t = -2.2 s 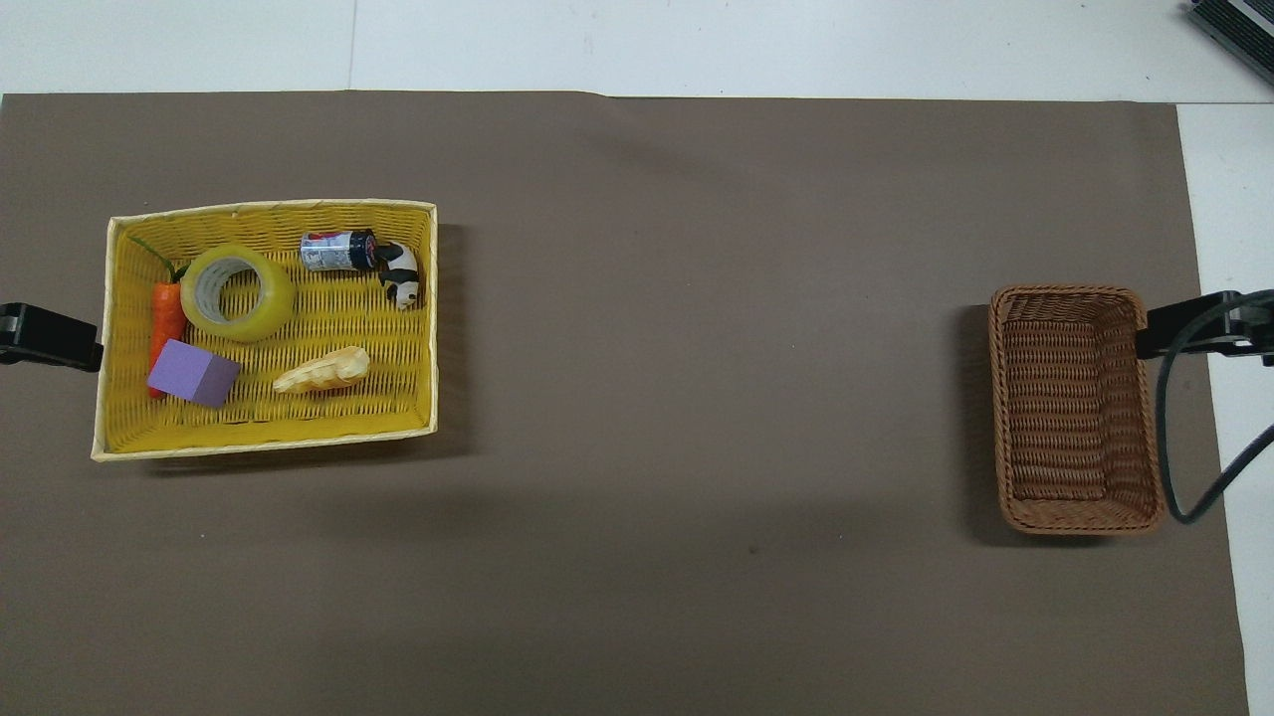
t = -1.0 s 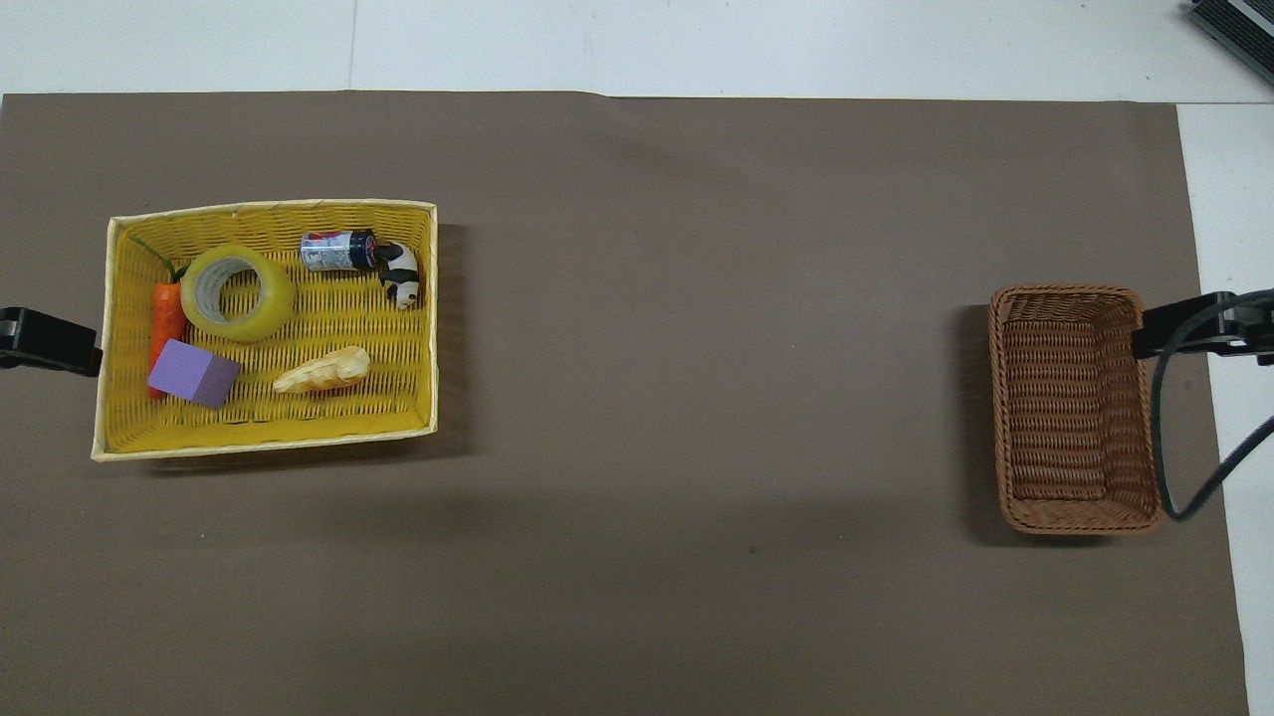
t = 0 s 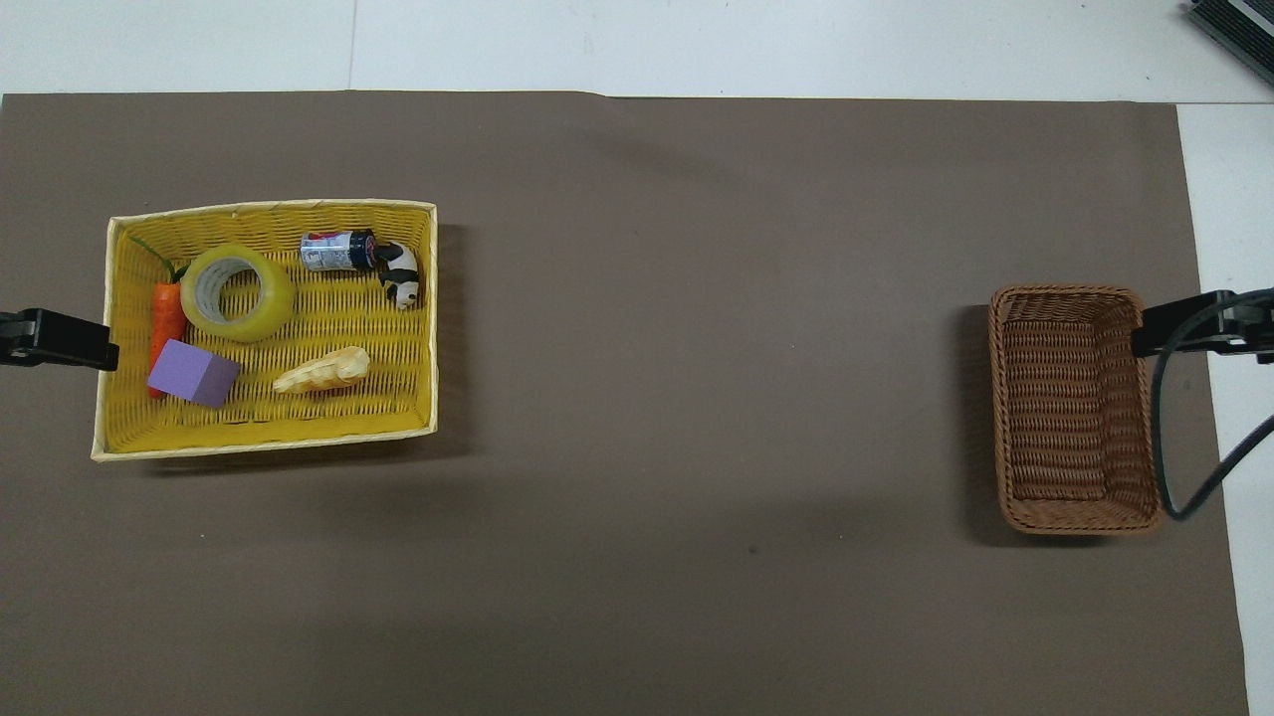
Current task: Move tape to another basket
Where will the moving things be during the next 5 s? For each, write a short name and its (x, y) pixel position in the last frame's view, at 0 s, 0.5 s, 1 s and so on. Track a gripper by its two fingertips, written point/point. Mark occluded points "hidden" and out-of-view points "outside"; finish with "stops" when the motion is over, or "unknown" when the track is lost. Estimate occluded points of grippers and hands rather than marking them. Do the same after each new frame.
robot's left gripper: (105, 356)/outside (116, 356)/(18, 366) (177, 342)/(94, 355) (207, 333)/(132, 349) (213, 321)/(158, 338) (230, 326)/(190, 338) (232, 328)/(198, 338) (221, 310)/(180, 322) (227, 313)/(188, 325) (223, 316)/(207, 320) (190, 292)/(172, 297)

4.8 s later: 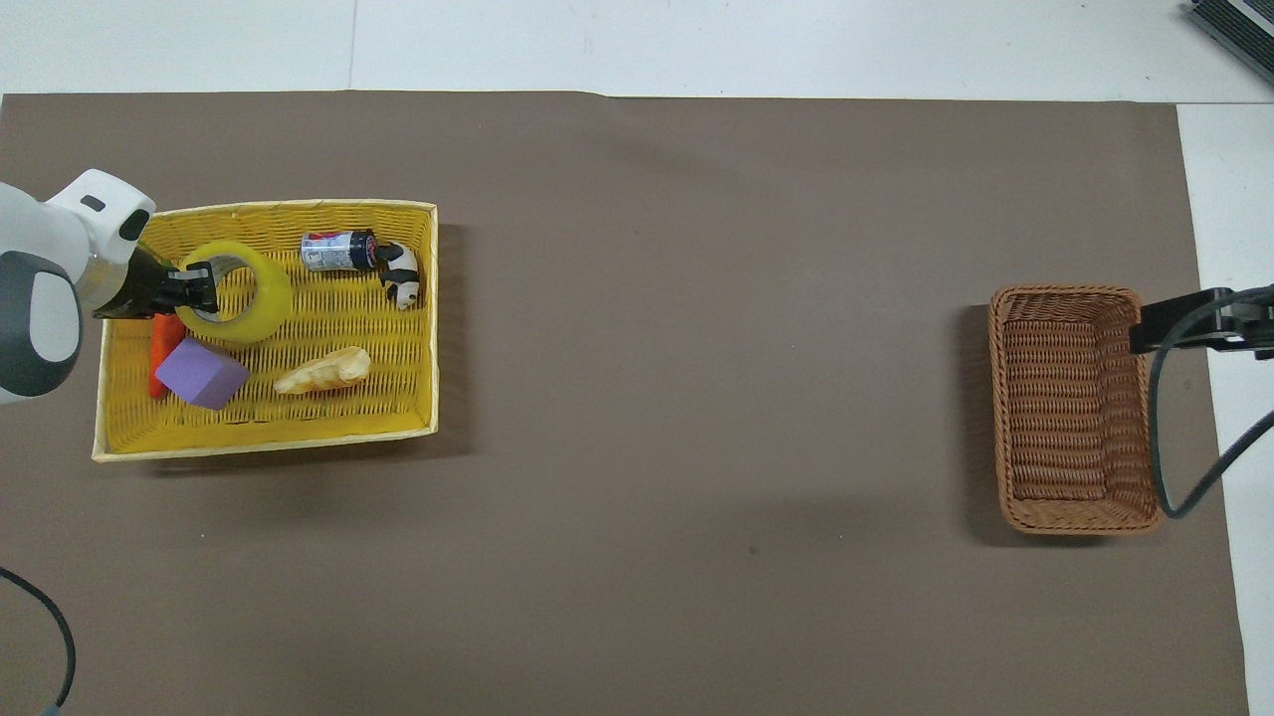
yellow tape roll: (233, 290) (189, 271) (211, 280) (394, 298) (529, 340) (648, 373) (697, 370) (712, 375) (730, 383) (734, 391) (745, 397)
robot's left gripper: (207, 301)/(191, 306) (161, 283)/(142, 288) (184, 292)/(164, 296) (358, 307)/(337, 312) (497, 352)/(477, 357) (623, 390)/(602, 395) (667, 384)/(647, 390) (685, 397)/(665, 404) (699, 402)/(679, 409) (702, 405)/(682, 413) (712, 414)/(692, 421)
robot's right gripper: (1256, 345)/(1140, 340) (1243, 345)/(1129, 340) (1213, 349)/(1105, 343) (1140, 368)/(1038, 358) (1038, 405)/(946, 380) (938, 408)/(859, 381) (872, 401)/(801, 370) (870, 368)/(812, 325) (811, 394)/(746, 356) (810, 418)/(743, 394) (772, 417)/(754, 411)

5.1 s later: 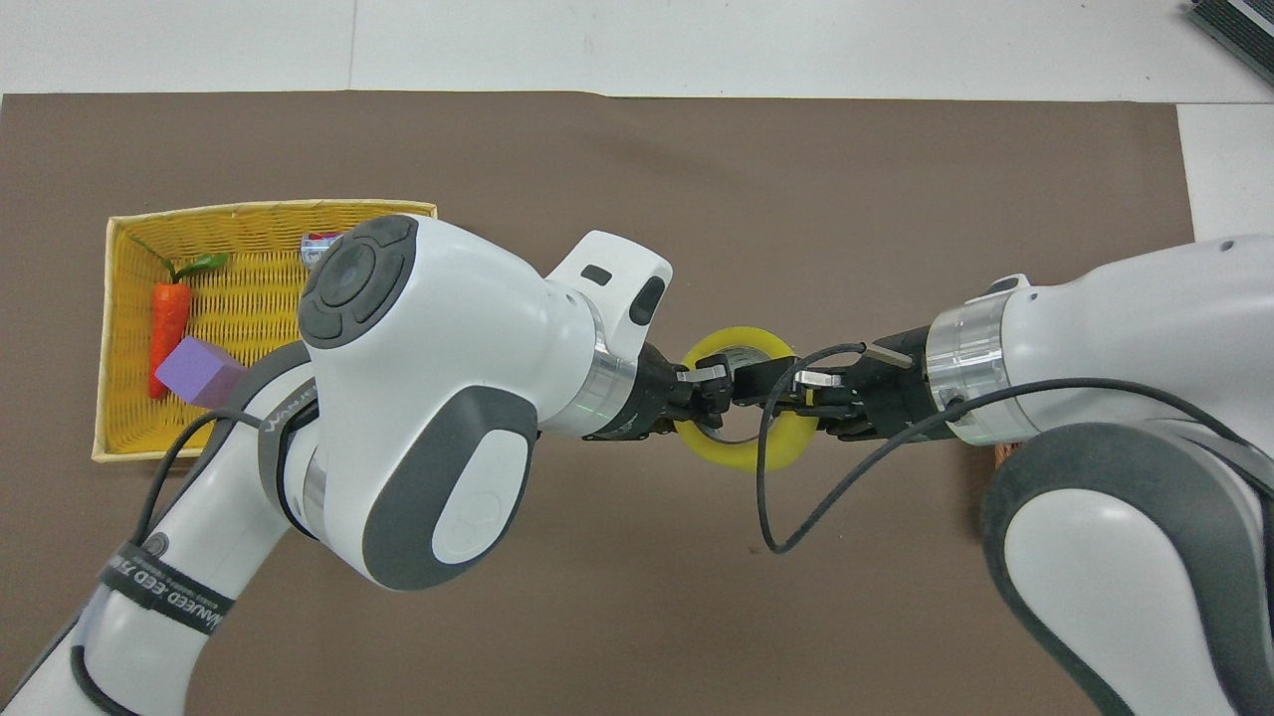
yellow tape roll: (746, 398) (751, 398) (791, 376) (968, 316) (1057, 319) (1069, 352) (1081, 392) (1077, 409) (1075, 415) stops
robot's left gripper: (712, 413)/(692, 420) (720, 377)/(634, 410) (622, 306)/(544, 355) (446, 261)/(370, 307) (287, 285)/(201, 307) (206, 322)/(104, 327) (140, 331)/(32, 334) (137, 333)/(28, 336) (95, 345)/outside (71, 345)/outside (71, 345)/outside
robot's right gripper: (772, 417)/(755, 411) (770, 413)/(770, 413) (798, 392)/(798, 392) (1012, 329)/(1012, 329) (1068, 338)/(1068, 338) (1077, 365)/(1077, 365) (1094, 404)/(1094, 404) (1086, 416)/(1083, 415) (1112, 420)/(1065, 411) (1142, 383)/(1085, 375) (1161, 317)/(1084, 316)

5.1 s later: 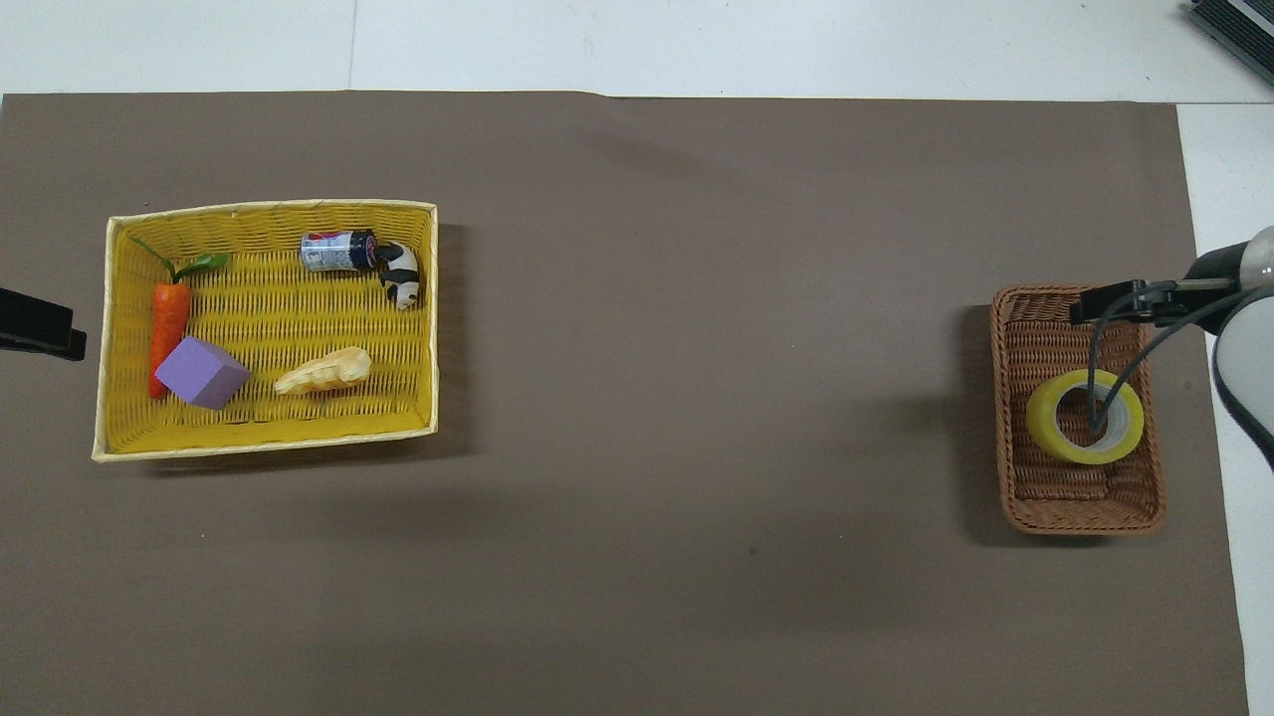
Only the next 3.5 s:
robot's right gripper: (1154, 317)/(1074, 315) (1143, 346)/(1045, 334) (1269, 378)/(1155, 359) (1244, 386)/(1134, 375) outside/(1171, 359) outside/(1172, 353) outside/(1194, 357) outside/(1193, 360)

